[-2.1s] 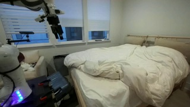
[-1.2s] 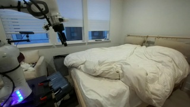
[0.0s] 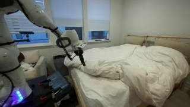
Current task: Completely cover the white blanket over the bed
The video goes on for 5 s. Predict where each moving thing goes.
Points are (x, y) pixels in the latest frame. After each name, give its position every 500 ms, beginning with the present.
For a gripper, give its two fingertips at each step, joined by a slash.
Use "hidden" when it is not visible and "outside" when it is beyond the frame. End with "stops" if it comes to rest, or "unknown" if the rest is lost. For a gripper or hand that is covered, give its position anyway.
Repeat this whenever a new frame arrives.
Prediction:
gripper: (85, 66)/(83, 61) (90, 65)/(88, 62) (95, 68)/(92, 64) (98, 73)/(95, 69) (99, 73)/(96, 69) (103, 75)/(101, 70) (110, 73)/(108, 67) (106, 71)/(104, 65) (102, 74)/(99, 68) (102, 76)/(100, 71) (103, 76)/(102, 74)

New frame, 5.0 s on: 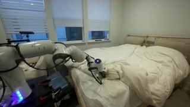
gripper: (103, 76)/(102, 74) (103, 76)/(102, 75) (99, 76)/(99, 75) (97, 76)/(97, 75) (98, 73)/(98, 72) (98, 70)/(97, 69) (95, 67)/(95, 66) (93, 65)/(93, 65) (91, 64)/(91, 64) (89, 64)/(89, 63) (89, 64)/(89, 64)

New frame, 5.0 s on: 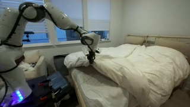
gripper: (89, 64)/(89, 64) (87, 68)/(85, 65) (98, 70)/(93, 66) (106, 72)/(100, 70) (112, 72)/(106, 71) (119, 71)/(113, 69) (123, 70)/(118, 67) (124, 73)/(120, 69) (121, 77)/(117, 72) (118, 79)/(115, 76) (115, 79)/(115, 78)

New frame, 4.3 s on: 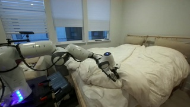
gripper: (118, 79)/(115, 74) (116, 79)/(115, 78) (114, 78)/(113, 78) (111, 77)/(111, 77) (108, 76)/(108, 76) (107, 72)/(107, 72) (105, 68)/(105, 68) (106, 63)/(106, 63) (106, 62)/(106, 62) (106, 63)/(106, 62) (105, 61)/(101, 58)

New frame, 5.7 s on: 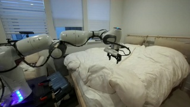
gripper: (117, 63)/(110, 60) (115, 68)/(108, 65) (110, 70)/(104, 66) (106, 72)/(101, 68) (102, 74)/(100, 72) (99, 73)/(99, 73) (96, 71)/(96, 71) (97, 68)/(96, 68) (98, 67)/(98, 67) (99, 65)/(99, 65) (101, 64)/(98, 61)

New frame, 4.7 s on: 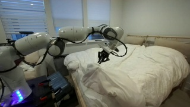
gripper: (100, 64)/(99, 63) (106, 65)/(101, 61) (116, 68)/(108, 64) (115, 71)/(108, 69) (115, 75)/(108, 73) (113, 77)/(108, 75) (109, 78)/(108, 78) (106, 76)/(106, 76) (103, 71)/(103, 71) (103, 68)/(103, 68) (102, 67)/(102, 66)

